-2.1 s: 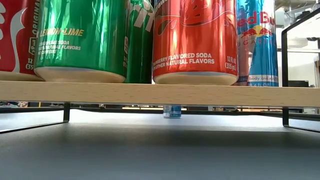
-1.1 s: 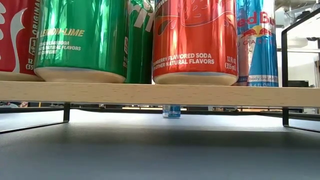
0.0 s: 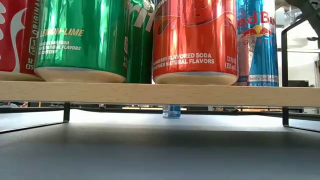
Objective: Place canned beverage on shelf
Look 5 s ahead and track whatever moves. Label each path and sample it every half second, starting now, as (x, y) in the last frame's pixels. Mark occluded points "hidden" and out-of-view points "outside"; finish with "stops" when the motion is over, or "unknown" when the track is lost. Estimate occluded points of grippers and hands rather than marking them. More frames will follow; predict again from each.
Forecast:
blue and silver Red Bull can: (171, 96) (171, 96) (171, 96) (172, 96) (172, 96) hidden hidden hidden hidden hidden (289, 0)

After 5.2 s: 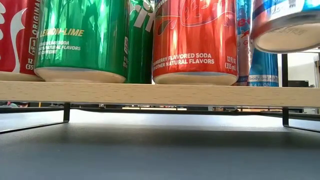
blue and silver Red Bull can: (289, 0) (290, 5) (290, 10) (291, 15) (293, 15) stops

